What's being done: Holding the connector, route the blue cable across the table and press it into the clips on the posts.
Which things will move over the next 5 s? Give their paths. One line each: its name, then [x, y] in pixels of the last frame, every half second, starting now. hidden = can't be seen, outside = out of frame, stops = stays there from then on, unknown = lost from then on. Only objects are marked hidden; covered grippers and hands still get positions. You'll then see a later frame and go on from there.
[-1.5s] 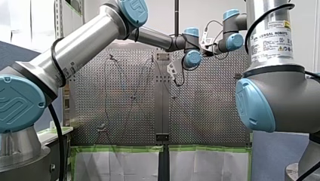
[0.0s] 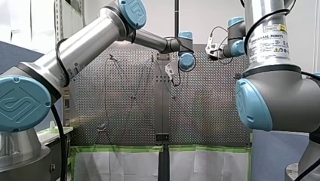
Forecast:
robot's left gripper: [185, 64] [185, 64] [188, 54] [179, 44] [171, 37] [164, 28] [168, 28] [173, 45] [168, 55] [158, 73] [153, 85]

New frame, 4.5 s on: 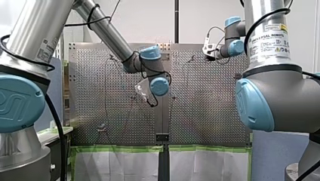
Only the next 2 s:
robot's left gripper: [158, 73] [153, 85] [142, 96] [133, 102] [133, 102]

